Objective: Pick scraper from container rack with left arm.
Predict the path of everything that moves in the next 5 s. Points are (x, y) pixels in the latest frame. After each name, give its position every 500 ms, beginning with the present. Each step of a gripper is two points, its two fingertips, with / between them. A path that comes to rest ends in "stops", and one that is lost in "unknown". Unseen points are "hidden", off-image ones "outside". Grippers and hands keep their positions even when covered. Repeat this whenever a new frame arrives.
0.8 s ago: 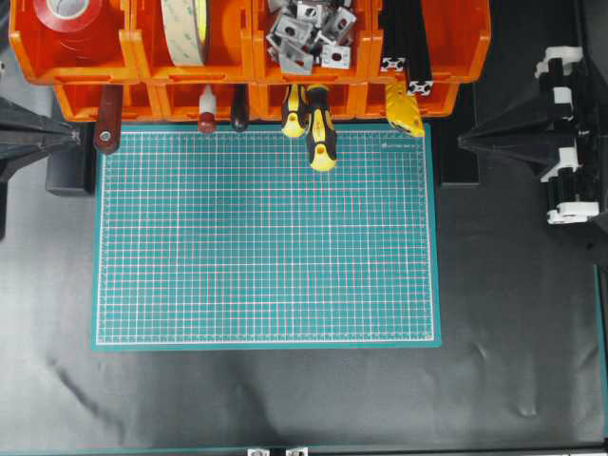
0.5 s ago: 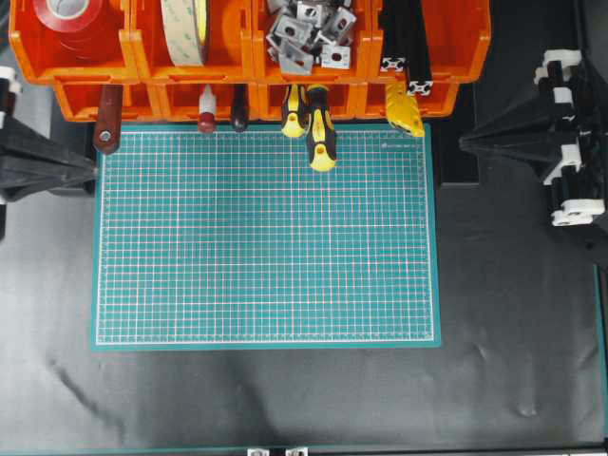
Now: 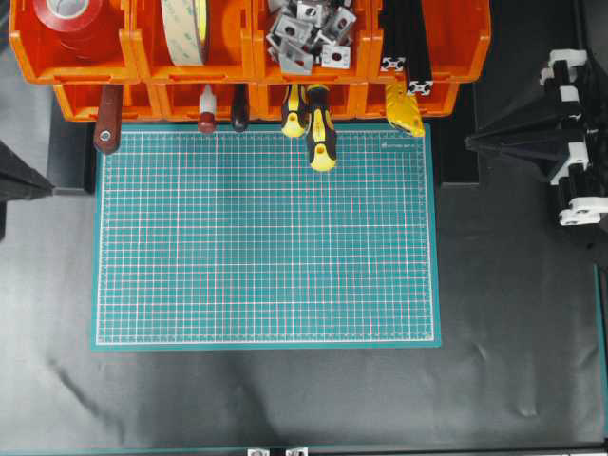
scraper with wooden handle: (112, 80) (112, 80) (112, 80) (112, 80) (112, 80) (112, 80) (112, 80) (117, 107) (130, 179) (199, 230) (278, 246)
robot's left gripper: (52, 180)/(51, 188) (55, 166)/(56, 173) (82, 185)/(83, 190) (95, 176)/(98, 184) (100, 139)/(115, 201) (110, 103)/(123, 168) (114, 117)/(119, 145) (99, 122)/(104, 145) (75, 201)/(78, 223) (185, 311)/(179, 326) (265, 261)/(256, 275)
robot's right gripper: (486, 128)/(485, 117) (488, 127)/(487, 117) (487, 128)/(486, 117) (487, 128)/(486, 118) (487, 128)/(486, 118) (487, 128)/(486, 118) (488, 128)/(487, 117) (492, 126)/(491, 116) (496, 132)/(494, 122) (496, 134)/(495, 123) (509, 132)/(507, 122)

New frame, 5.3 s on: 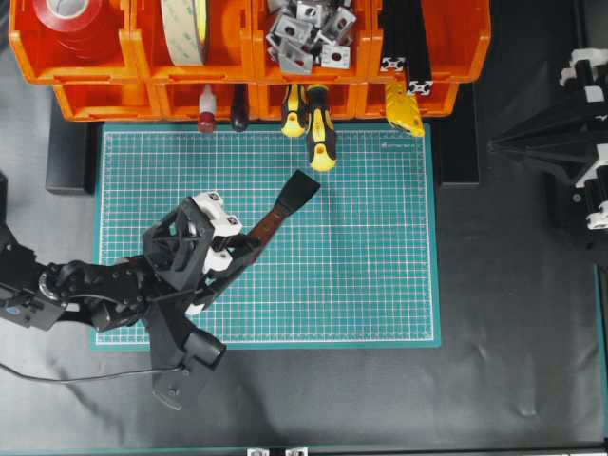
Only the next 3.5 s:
scraper with wooden handle: (273, 219) (273, 224) (276, 231) (273, 230) (253, 233) (231, 249) (234, 243) (234, 243)
robot's left gripper: (262, 246)/(253, 260) (261, 248)/(254, 263) (269, 220)/(252, 285) (232, 212)/(250, 280) (199, 210)/(225, 268) (178, 208)/(198, 268) (58, 167)/(40, 244) (18, 126)/(2, 206)
robot's right gripper: (512, 131)/(510, 120) (513, 131)/(511, 120) (513, 131)/(511, 120) (510, 134)/(508, 123) (510, 134)/(508, 123) (512, 134)/(510, 123) (532, 125)/(531, 114) (539, 124)/(537, 113)

